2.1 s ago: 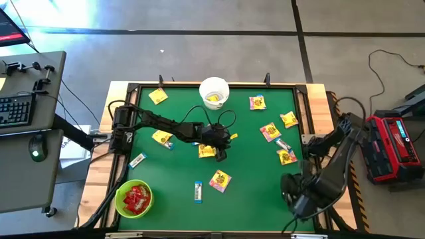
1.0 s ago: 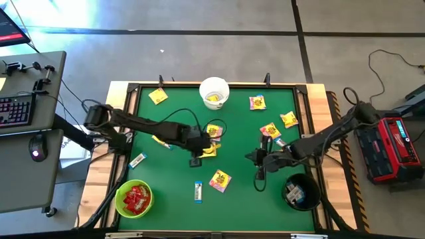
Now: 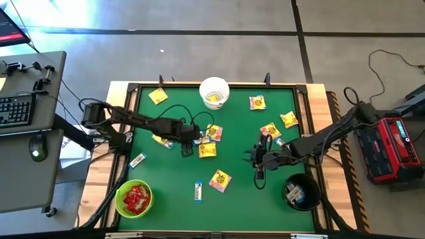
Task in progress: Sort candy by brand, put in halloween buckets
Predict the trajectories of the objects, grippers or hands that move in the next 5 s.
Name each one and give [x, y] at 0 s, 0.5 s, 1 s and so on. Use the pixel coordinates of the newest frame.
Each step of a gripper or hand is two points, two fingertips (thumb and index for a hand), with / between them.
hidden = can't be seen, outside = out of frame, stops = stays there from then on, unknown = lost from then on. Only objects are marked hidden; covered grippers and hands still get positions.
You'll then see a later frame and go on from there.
white and blue candy bar: [197, 135] [197, 135] [197, 135] [196, 134] [194, 132] [193, 129] [192, 127] hidden hidden hidden hidden
robot's left gripper: [189, 135]/[191, 143] [188, 135]/[190, 143] [189, 137]/[189, 140] [189, 135]/[189, 135] [190, 132]/[190, 133] [189, 130]/[187, 136] [188, 129]/[186, 133] [187, 131]/[187, 131] [192, 138]/[192, 138] [194, 152]/[194, 152] [193, 125]/[193, 125]

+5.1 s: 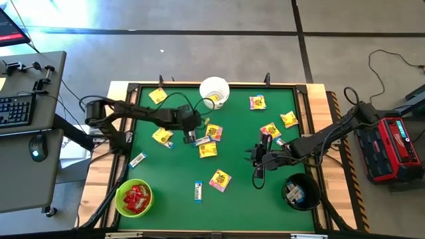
white and blue candy bar: hidden hidden hidden hidden hidden [204, 164] [207, 166] [215, 166] [218, 166] [220, 165] [222, 165]
robot's left gripper: [193, 124]/[193, 124] [192, 137]/[192, 137] [189, 155]/[189, 155] [179, 168]/[179, 168] [189, 168]/[189, 168] [196, 168]/[196, 168] [192, 161]/[192, 161] [203, 166]/[203, 166] [211, 163]/[211, 163] stops
robot's right gripper: [244, 158]/[245, 152] [244, 158]/[245, 152] [245, 158]/[245, 152] [245, 160]/[245, 154] [246, 162]/[246, 160] [246, 162]/[246, 162] [246, 162]/[246, 162] [246, 162]/[246, 162] [241, 167]/[240, 160] [236, 167]/[235, 161] [233, 169]/[231, 161]

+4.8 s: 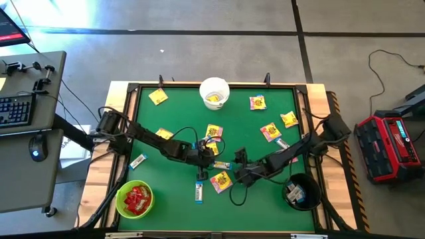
white and blue candy bar: [222, 165] [224, 164] [225, 163] [225, 163] [225, 163] [230, 162] [239, 162] [243, 162] [241, 163] [230, 167] [227, 168]
robot's left gripper: [213, 163]/[213, 163] [214, 164]/[214, 164] [213, 164]/[213, 164] [212, 164]/[212, 164] [213, 164]/[213, 164] [210, 159]/[210, 162] [209, 153]/[209, 158] [216, 157]/[216, 159] [219, 159]/[219, 159] stops
robot's right gripper: [234, 169]/[231, 162] [233, 169]/[231, 161] [233, 165]/[229, 158] [228, 160]/[226, 154] [228, 159]/[227, 158] [228, 157]/[228, 157] [245, 156]/[245, 156] [254, 163]/[254, 160] [252, 164]/[252, 164] [243, 173]/[243, 172] [237, 178]/[235, 170]

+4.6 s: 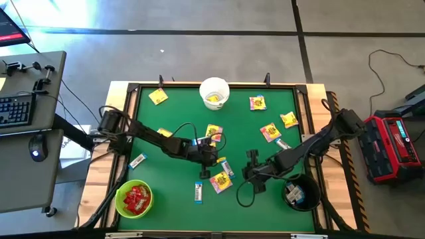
white and blue candy bar: [227, 169] [227, 168] [227, 168] [227, 167] [228, 167] [228, 167] [228, 167] [229, 162] [250, 164] [284, 181] hidden
robot's left gripper: [218, 162]/[218, 162] [219, 161]/[219, 161] [222, 158]/[222, 158] [221, 160]/[221, 161] [221, 161]/[221, 161] [221, 161]/[221, 161] [222, 161]/[222, 161] [220, 155]/[221, 159] stops
robot's right gripper: [244, 174]/[244, 171] [235, 179]/[233, 170] [233, 175]/[231, 166] [233, 172]/[231, 164] [229, 168]/[227, 161] [228, 166]/[227, 163] [228, 165]/[228, 165] [229, 163]/[229, 162] [250, 162]/[250, 162] [289, 179]/[289, 178] [305, 188]/[305, 188]

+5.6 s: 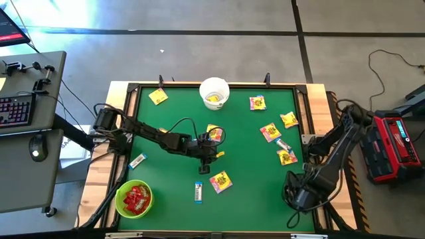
robot's right gripper: [301, 193]/[302, 187] [301, 185]/[304, 177] [283, 151]/[288, 144] [273, 140]/[278, 134] [274, 142]/[279, 137] [274, 141]/[277, 137] [276, 140]/[276, 140] [274, 139]/[274, 139] [274, 146]/[274, 145] [273, 148]/[275, 141] [274, 143]/[274, 143]

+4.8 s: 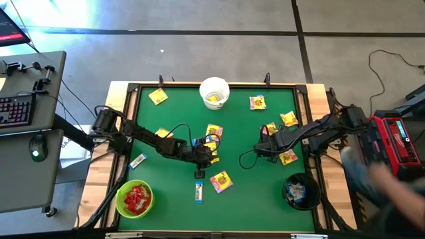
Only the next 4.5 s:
hand on the left: outside [387, 81]/[383, 77] outside outside outside outside outside [244, 16]/[241, 19] [237, 38]/[233, 42] [224, 32]/[217, 30]
hand on the right: [379, 165]/[371, 168] [357, 88]/[351, 96] [327, 65]/[321, 72] [343, 67]/[346, 73] [312, 38]/[315, 44] [308, 16]/[311, 21] [317, 15]/[318, 20] [321, 23]/[320, 29] [313, 25]/[313, 32] [295, 14]/[298, 20]
robot's left gripper: [213, 160]/[213, 163] [213, 160]/[213, 163] [213, 160]/[213, 163] [212, 160]/[212, 163] [213, 157]/[214, 160] [214, 155]/[215, 158] [215, 155]/[215, 157] [215, 154]/[216, 155] [217, 154]/[218, 155] [223, 151]/[223, 151]
robot's right gripper: [273, 144]/[274, 141] [270, 145]/[270, 145] [264, 148]/[264, 148] [277, 138]/[277, 138] [283, 141]/[283, 141] [265, 148]/[265, 148] [278, 149]/[278, 149] [267, 155]/[267, 155] [258, 160]/[258, 160] [259, 164]/[259, 163]

